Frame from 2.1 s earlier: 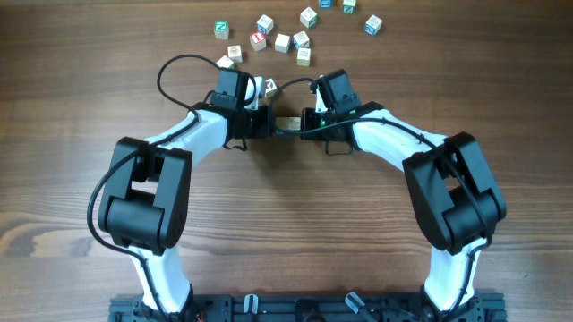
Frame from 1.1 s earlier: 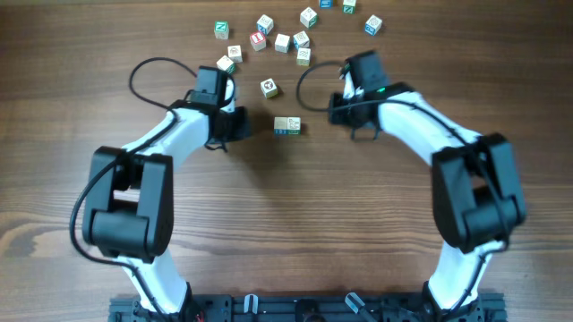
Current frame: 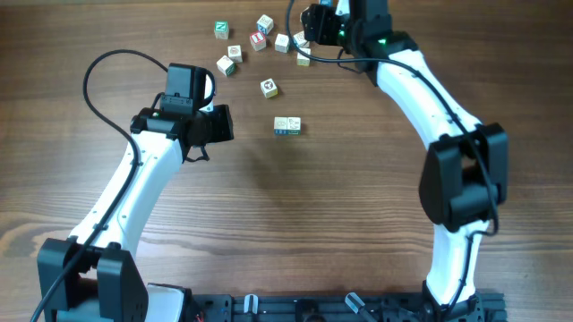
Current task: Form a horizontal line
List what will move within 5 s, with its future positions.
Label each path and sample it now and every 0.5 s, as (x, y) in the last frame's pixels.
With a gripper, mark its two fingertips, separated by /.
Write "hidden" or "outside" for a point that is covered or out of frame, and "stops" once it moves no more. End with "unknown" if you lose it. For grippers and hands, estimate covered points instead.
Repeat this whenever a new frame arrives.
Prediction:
robot's left gripper: (212, 127)/(231, 124) (210, 128)/(233, 125) (209, 128)/(234, 125) (208, 131)/(234, 127) (208, 132)/(234, 128) (208, 131)/(234, 127) (208, 126)/(234, 122) (212, 118)/(238, 113) (220, 124)/(244, 119) (219, 131)/(240, 127) (236, 123)/(244, 122)
robot's right gripper: (301, 16)/(331, 18) (285, 25)/(314, 26) (289, 53)/(312, 55) (297, 59)/(309, 60) (304, 55)/(314, 55) (326, 63)/(337, 61) (346, 75)/(358, 74) (333, 113)/(344, 113) (317, 118)/(327, 118) (319, 126)/(330, 126) (318, 128)/(328, 128)

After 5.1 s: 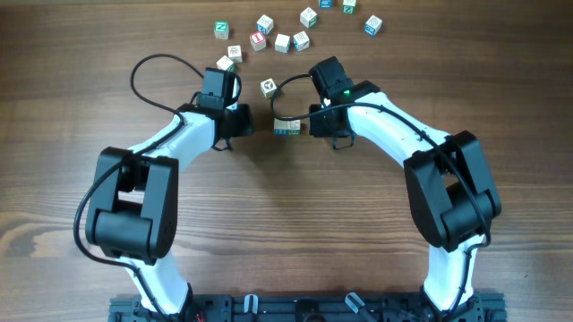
wooden letter block with yellow side: hidden hidden (323, 127) (323, 127) (323, 127) (319, 129) (315, 130) (311, 131) stops
robot's left gripper: (240, 123)/(246, 123) (255, 123)/(255, 123) (255, 123)/(255, 123) (258, 122)/(258, 122) (264, 125)/(264, 124) stops
robot's right gripper: (318, 128)/(328, 128) (308, 137)/(333, 137) (324, 121)/(335, 121) (352, 124)/(355, 125) (332, 124)/(332, 124) (327, 127)/(328, 127) (325, 129)/(326, 129) (320, 134)/(321, 134) (315, 146)/(316, 146) (309, 144)/(309, 144) (308, 143)/(308, 143)

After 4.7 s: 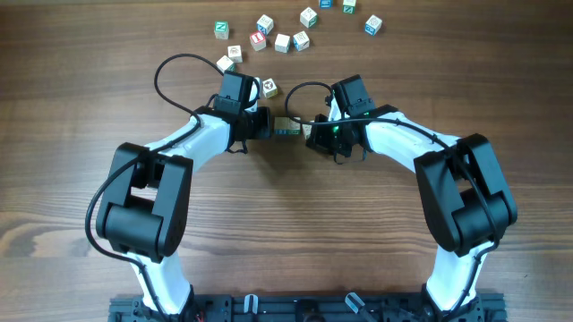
robot's right gripper: (309, 144)/(309, 144) (305, 141)/(306, 141) (304, 139)/(304, 139) (300, 145)/(300, 145) (338, 135)/(338, 136) (329, 125)/(329, 125) (322, 124)/(323, 124) (316, 127)/(316, 127) stops

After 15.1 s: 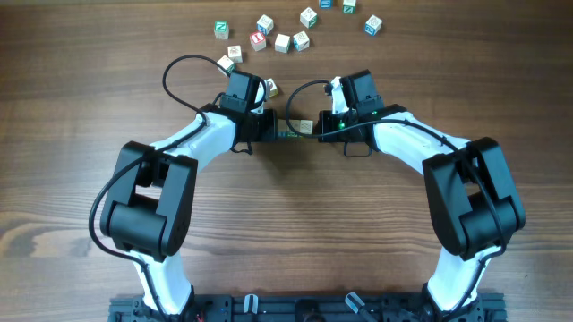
robot's left gripper: (272, 129)/(273, 129) (272, 129)/(273, 129) (272, 129)/(273, 129) (270, 129)/(275, 129) (268, 129)/(272, 129) (268, 129)/(271, 129) (264, 130)/(264, 130) (226, 132)/(226, 132) (208, 139)/(208, 139) (188, 139)/(188, 139) (185, 141)/(185, 141)
robot's right gripper: (317, 128)/(318, 128) (315, 126)/(315, 126) (314, 124)/(314, 124) (317, 128)/(318, 128) (317, 128)/(317, 128) (316, 128)/(317, 128) (316, 128)/(317, 128) (324, 131)/(324, 131) (327, 143)/(327, 143) (303, 152)/(303, 152) (297, 151)/(297, 151)

